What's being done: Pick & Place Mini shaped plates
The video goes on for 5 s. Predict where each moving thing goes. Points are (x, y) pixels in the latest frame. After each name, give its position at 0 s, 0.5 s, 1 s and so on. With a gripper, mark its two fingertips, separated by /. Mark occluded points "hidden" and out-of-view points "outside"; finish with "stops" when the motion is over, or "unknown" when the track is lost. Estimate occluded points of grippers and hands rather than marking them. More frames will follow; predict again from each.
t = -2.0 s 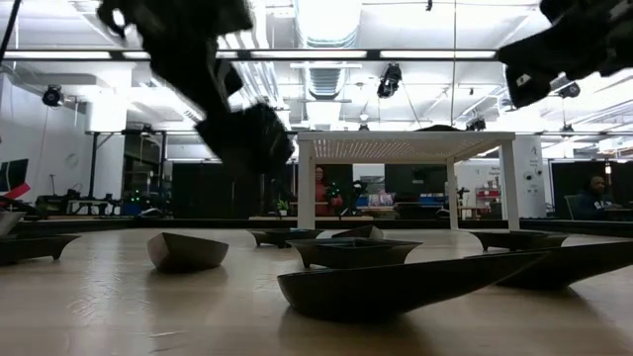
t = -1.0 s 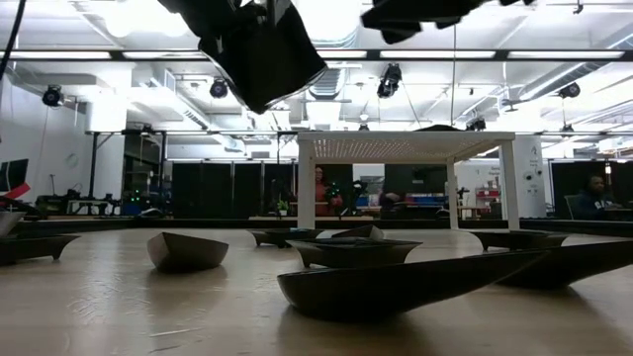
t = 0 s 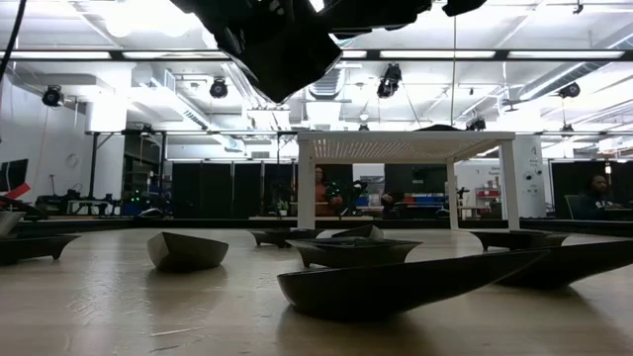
black wavy-edged mini dish: (280, 47) (285, 46) (304, 62) (330, 89) (377, 88) (417, 99) (433, 113) (431, 123) (433, 124) (437, 132) (437, 132)
robot's left gripper: (246, 22)/(246, 22) (250, 24)/(250, 24) (278, 15)/(273, 8) outside (282, 5)/outside outside outside outside outside outside (284, 19)/outside
robot's right gripper: (324, 19)/(314, 22) (321, 19)/(316, 21) (324, 22)/(324, 22) (339, 74)/(339, 74) (369, 74)/(369, 74) (406, 89)/(406, 89) (418, 105)/(418, 105) (416, 117)/(416, 117) (419, 119)/(419, 119) (417, 117)/(421, 115) (398, 93)/(402, 92)

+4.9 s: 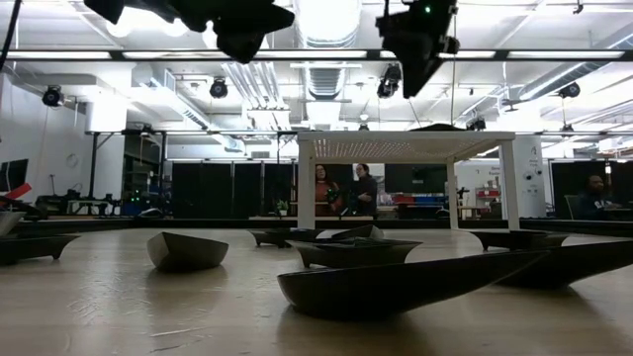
black wavy-edged mini dish: (2, 223) (2, 223) (2, 223) (2, 223) (2, 223) (2, 223) (2, 223) (9, 206) (68, 128) (172, 34) (197, 43)
robot's left gripper: (286, 18)/outside (242, 57)/(227, 37) (108, 148)/(96, 135) outside outside outside outside outside (35, 79)/(35, 79) outside outside
robot's right gripper: (405, 97)/(411, 96) (381, 77)/(381, 77) (382, 36)/(382, 36) (384, 47)/(384, 47) (384, 46)/(384, 46) (383, 44)/(383, 44) (383, 44)/(383, 44) (382, 44)/(382, 44) (385, 23)/(385, 23) (352, 17)/(344, 26) outside

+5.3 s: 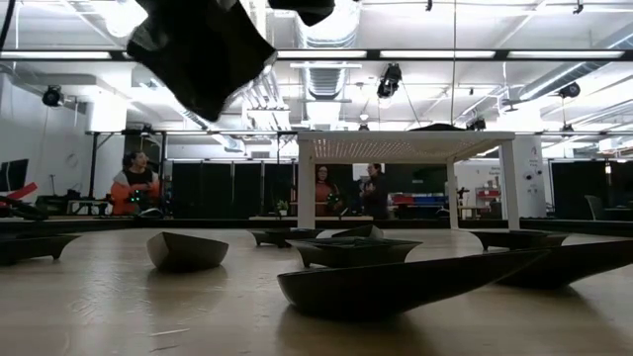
black wavy-edged mini dish: (203, 57) (233, 49) (246, 47) (264, 35) (316, 54) (367, 73) (418, 92) (430, 108) (433, 117) (434, 119) (436, 124)
robot's left gripper: (185, 14)/(185, 14) (213, 3)/(213, 3) (225, 4)/(225, 4) outside outside outside outside outside stops
robot's right gripper: outside outside/(274, 9) outside (289, 4)/(289, 4) (307, 65)/(307, 65) (362, 70)/(362, 70) (403, 81)/(403, 81) (416, 103)/(416, 103) (418, 112)/(418, 112) stops

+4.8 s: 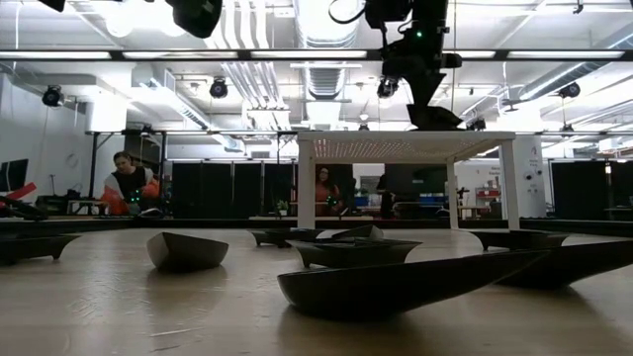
robot's left gripper: outside outside outside outside outside outside outside (258, 24)/(250, 6) (251, 83)/(250, 68) (239, 149)/(238, 140) (263, 178)/(252, 185)
robot's right gripper: (418, 112)/(418, 112) (420, 113)/(423, 112) (414, 109)/(419, 107) (389, 89)/(389, 89) (340, 79)/(340, 79) (329, 100)/(329, 100) (360, 36)/(360, 36) (386, 33)/(386, 33) (382, 50)/(382, 50) (390, 67)/(386, 76) (393, 67)/(388, 76)

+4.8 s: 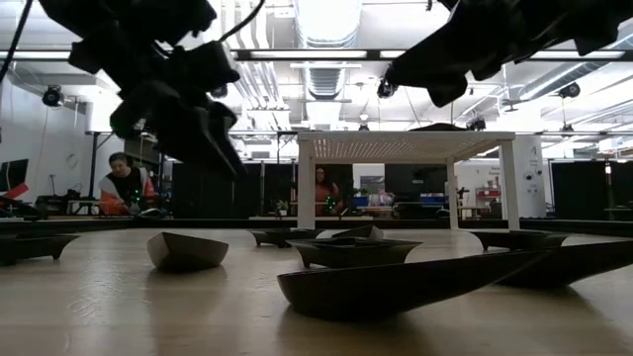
black square footed mini plate: (286, 237) (286, 237) (286, 237) (286, 237) (286, 237) (286, 237) (285, 237) (287, 233) (293, 226) (292, 219) (292, 207)
robot's left gripper: (243, 174)/(233, 177) (265, 196)/(249, 208) (270, 210)/(252, 227) (273, 214)/(256, 232) (270, 218)/(256, 232) (274, 222)/(261, 236) (267, 230)/(266, 231) (276, 222)/(276, 222) (279, 214)/(279, 214) (279, 202)/(279, 202) (273, 192)/(273, 192)

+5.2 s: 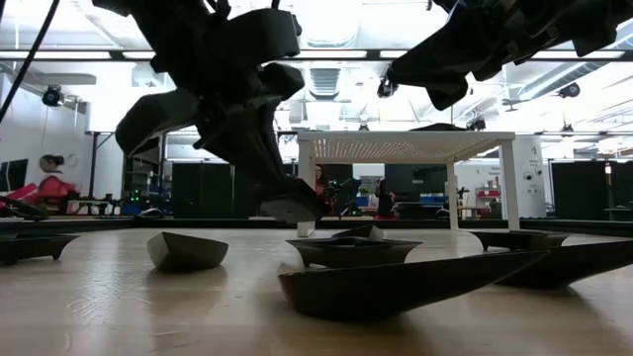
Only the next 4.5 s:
black square footed mini plate: (292, 201) (287, 200) (309, 144) (329, 114) (349, 92) (364, 77) (368, 76) (373, 74) (377, 75) (381, 84)
robot's left gripper: (274, 185)/(274, 185) (268, 180)/(268, 180) (289, 121)/(289, 121) (310, 86)/(310, 86) (335, 66)/(335, 66) (348, 50)/(348, 50) (353, 49)/(353, 49) (354, 49)/(354, 49) (369, 41)/(366, 37) (368, 27)/(361, 16)
robot's right gripper: (393, 69)/(389, 75) (398, 65)/(393, 71) (396, 47)/(386, 61) (401, 62)/(391, 74) (401, 61)/(391, 73) (397, 58)/(389, 67) (394, 56)/(389, 62) (395, 55)/(395, 56) (396, 56)/(396, 56) (397, 66)/(397, 66)

